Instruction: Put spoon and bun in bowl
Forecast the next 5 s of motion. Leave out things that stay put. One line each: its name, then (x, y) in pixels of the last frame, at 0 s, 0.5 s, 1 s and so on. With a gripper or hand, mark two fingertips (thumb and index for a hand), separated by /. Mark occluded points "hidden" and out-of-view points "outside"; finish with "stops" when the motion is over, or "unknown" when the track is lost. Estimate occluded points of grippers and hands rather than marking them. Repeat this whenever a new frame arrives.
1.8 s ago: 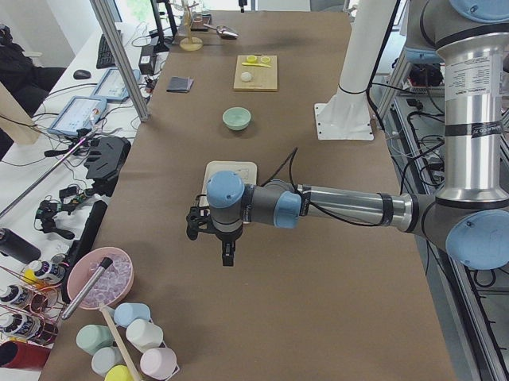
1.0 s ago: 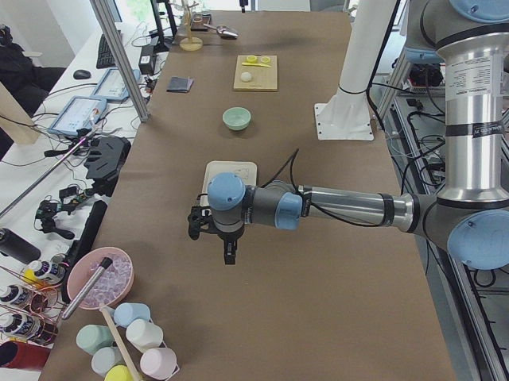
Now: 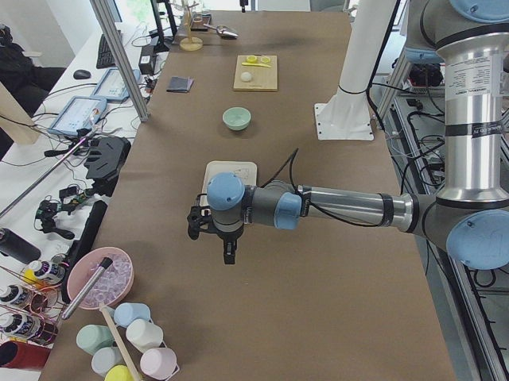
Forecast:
robot's left gripper: (231, 258)/(233, 231) (230, 258)/(232, 230) (228, 255)/(230, 227) (223, 249)/(227, 222) (203, 227)/(216, 203) (194, 213)/(209, 191) (194, 206)/(203, 182) (203, 187)/(209, 167) (206, 189)/(209, 171) (213, 196)/(216, 179) (215, 202)/(218, 185)
robot's right gripper: (245, 13)/(248, 6) (245, 13)/(248, 6) (245, 13)/(248, 7) (243, 12)/(246, 6) (232, 6)/outside (223, 7)/(222, 2) (222, 20)/(224, 15) (226, 35)/(228, 32) (226, 44)/(229, 40) (227, 50)/(231, 46) (227, 51)/(231, 47)

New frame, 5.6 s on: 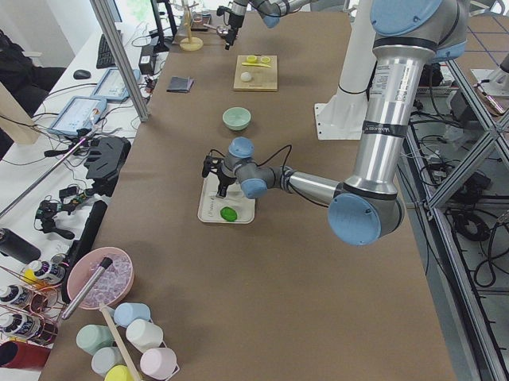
white spoon: (228, 196) (228, 196) (228, 190) (226, 170) (225, 151) (224, 134) (225, 126) (226, 117) (227, 114) (229, 116) (230, 118)
white round bun: (246, 77) (246, 77) (246, 77) hidden hidden hidden hidden hidden (231, 65) stops
robot's left gripper: (218, 197)/(220, 188) (218, 197)/(220, 189) (218, 196)/(219, 193) (218, 174)/(219, 171) (216, 148)/(217, 145) (213, 139)/(214, 136) (212, 138)/(212, 135) (210, 129)/(211, 126) (223, 110)/(223, 107) (225, 109)/(225, 106) (223, 113)/(223, 109)
robot's right gripper: (227, 50)/(231, 46) (227, 50)/(231, 46) (228, 50)/(232, 46) (229, 52)/(233, 48) (240, 69)/(242, 63) (247, 76)/(249, 68) (249, 78)/(250, 75) (243, 71)/(243, 70) (232, 65)/(233, 64) stops

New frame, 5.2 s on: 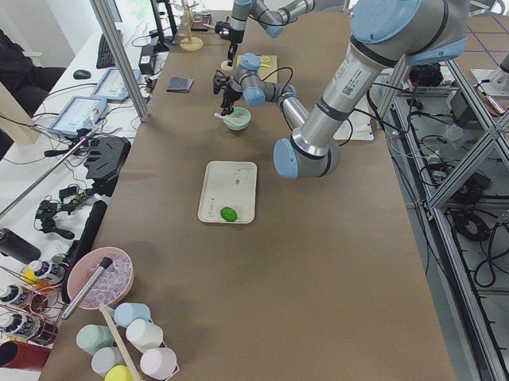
white round bun: (227, 66) hidden hidden hidden hidden hidden (239, 118) stops
robot's left gripper: (222, 115)/(222, 109) (213, 119)/(213, 104) (179, 145)/(187, 130) (166, 153)/(175, 138) (166, 154)/(175, 138) (169, 155)/(178, 139) (179, 179)/(189, 160) (169, 220)/(181, 200) (177, 270)/(188, 243) (197, 286)/(205, 256) (201, 280)/(206, 250)
robot's right gripper: (230, 67)/(230, 66) (225, 77)/(225, 77) (230, 98)/(231, 97) (242, 109)/(242, 108) (238, 108)/(240, 101) (225, 78)/(226, 67) (220, 54)/(219, 43) (218, 40)/(217, 30) (239, 17)/(237, 10) (251, 12)/(251, 6) (247, 9)/(247, 3)

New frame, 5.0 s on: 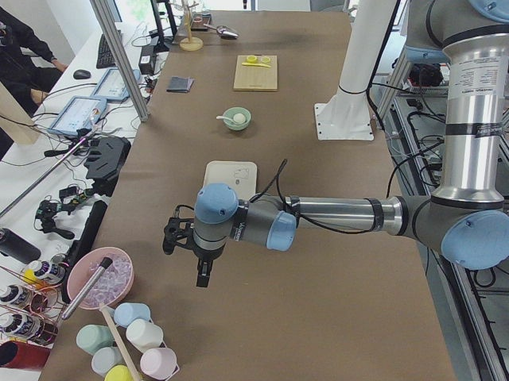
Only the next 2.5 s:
human hand on the right: (60, 70)/(66, 71) (53, 72)/(62, 74) (49, 74)/(59, 76) stops

